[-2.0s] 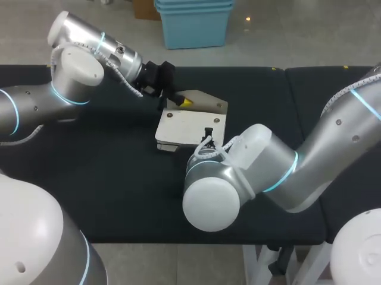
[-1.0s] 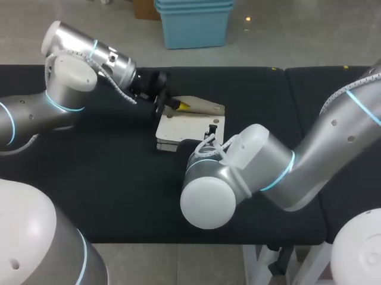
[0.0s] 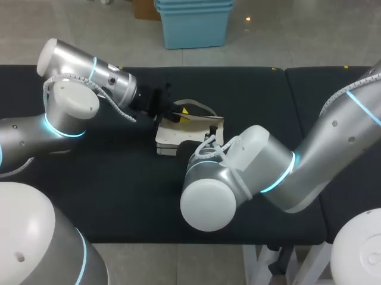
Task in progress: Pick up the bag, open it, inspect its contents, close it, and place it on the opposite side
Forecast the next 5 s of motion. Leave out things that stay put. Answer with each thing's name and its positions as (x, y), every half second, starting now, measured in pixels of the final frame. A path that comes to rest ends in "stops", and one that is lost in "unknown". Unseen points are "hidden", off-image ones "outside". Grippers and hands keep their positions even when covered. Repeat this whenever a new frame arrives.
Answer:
robot's left gripper: (186, 117) (186, 118) (184, 119) (184, 117) (180, 116) (179, 119) (177, 127) (178, 126) (176, 127) (176, 129) (173, 127)

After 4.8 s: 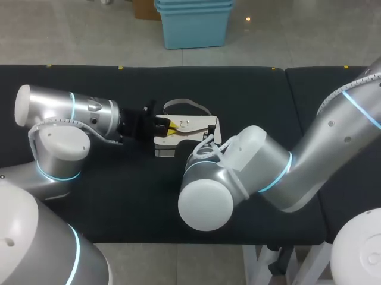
robot's left gripper: (173, 128) (176, 126) (179, 125) (179, 125) (183, 124) (179, 120) (176, 123) (177, 124) (175, 121) (169, 117) (167, 111)
robot's right gripper: (209, 142) (209, 142) (209, 142) (209, 142) (210, 142) (209, 142) (209, 142) (209, 142) (209, 142) (210, 139) (211, 132)

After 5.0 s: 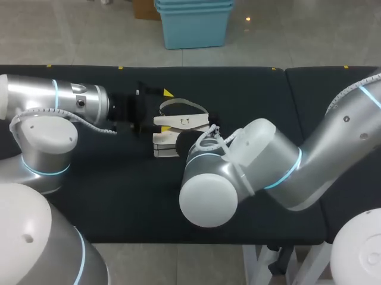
robot's left gripper: (167, 111) (160, 111) (145, 111) (144, 114) (148, 111) (145, 111) (139, 117) (138, 125) (144, 125) (150, 123) (152, 123)
robot's right gripper: (211, 132) (211, 119) (221, 108) (220, 105) (224, 100) (227, 92) (237, 97) (237, 103) (237, 110) (229, 114) (220, 121)

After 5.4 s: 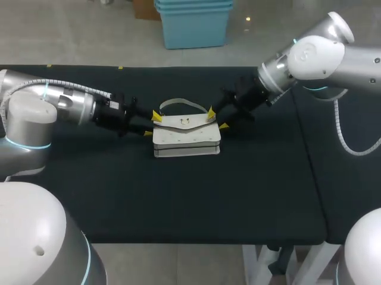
white handbag: (186, 132) (186, 132) (186, 132) (187, 132) (187, 132) (187, 132) (180, 129) (167, 122) (147, 113) (125, 103) (111, 96)
robot's left gripper: (154, 125) (155, 125) (155, 126) (153, 125) (152, 130) (155, 133) (153, 132) (139, 122) (121, 112) (96, 100) (76, 89)
robot's right gripper: (216, 122) (214, 125) (214, 126) (222, 123) (241, 116) (252, 112) (261, 106) (273, 100) (277, 98) (298, 84) (313, 80)

